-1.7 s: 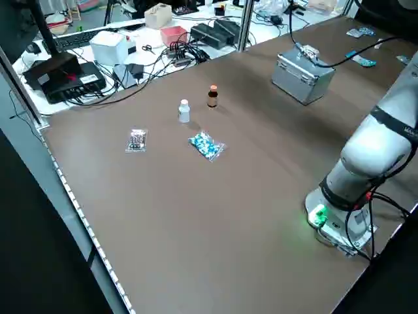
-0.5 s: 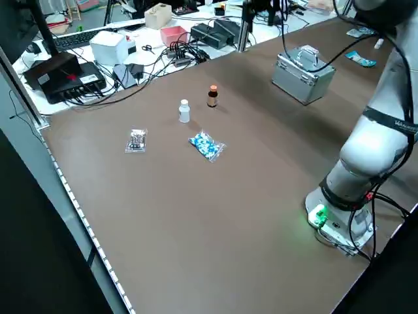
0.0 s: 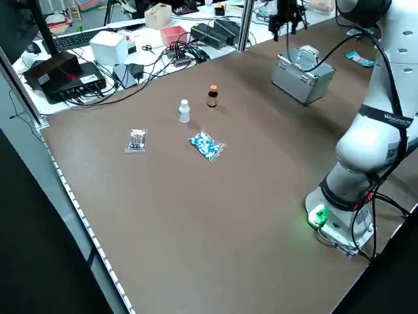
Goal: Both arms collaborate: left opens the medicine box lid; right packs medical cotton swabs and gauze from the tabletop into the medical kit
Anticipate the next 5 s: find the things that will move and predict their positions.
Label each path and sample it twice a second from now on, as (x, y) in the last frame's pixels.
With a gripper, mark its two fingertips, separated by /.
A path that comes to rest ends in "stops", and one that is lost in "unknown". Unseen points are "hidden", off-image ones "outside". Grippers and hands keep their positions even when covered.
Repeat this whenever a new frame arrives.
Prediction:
left gripper: (276, 41)/(294, 34) (287, 47)/(303, 41) (299, 54)/(312, 47) (302, 56)/(314, 50) (305, 59)/(315, 53) (307, 59)/(315, 54) (308, 58)/(313, 55) (309, 57)/(312, 55) (307, 55)/(310, 53) (305, 52)/(309, 50) (302, 51)/(306, 49)

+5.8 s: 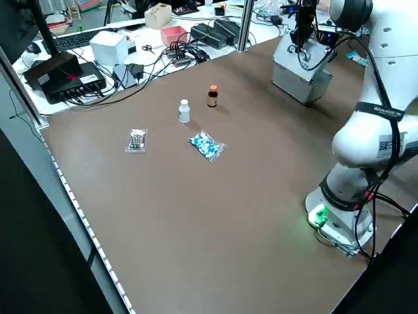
left gripper: (297, 50)/(300, 48) (290, 53)/(295, 50) (275, 48)/(284, 44) (258, 43)/(273, 38) (244, 38)/(263, 33) outside outside outside outside outside outside
right gripper: (310, 52)/(330, 64) (310, 52)/(330, 64) (310, 52)/(330, 64) (310, 52)/(330, 64) (311, 50)/(330, 62) (316, 41)/(335, 48) (320, 35)/(339, 37) outside outside outside outside

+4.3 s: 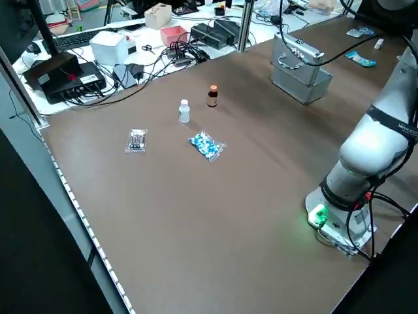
right gripper: outside outside outside outside (357, 38)/(364, 35) (356, 49)/(364, 46) (355, 58)/(363, 56) (356, 58)/(362, 57) (358, 58)/(361, 57) (343, 57)/(345, 57) (325, 56)/(327, 56)

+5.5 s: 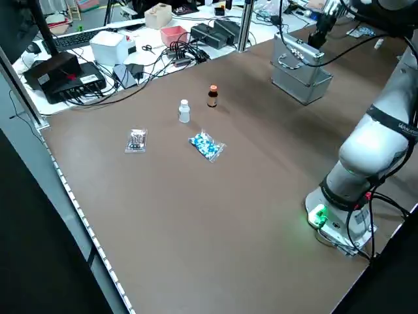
right gripper: (308, 54)/(311, 55) (308, 59)/(310, 59) (307, 63)/(310, 63) (308, 53)/(313, 53) (309, 44)/(316, 42) (310, 35)/(319, 33) (307, 44)/(316, 42) (305, 51)/(310, 50) (305, 52)/(309, 51) (306, 49)/(310, 48) (308, 46)/(311, 45)

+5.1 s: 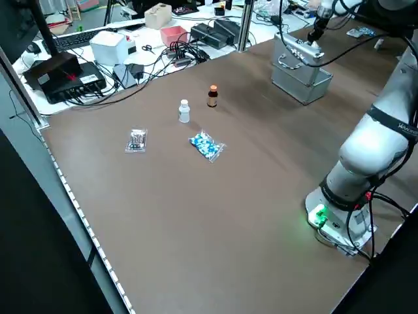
right gripper: (308, 45)/(312, 44) (306, 48)/(310, 48) (305, 52)/(309, 52) (303, 53)/(308, 54) (305, 46)/(313, 47) (307, 39)/(317, 41) (308, 35)/(319, 37) outside outside outside outside

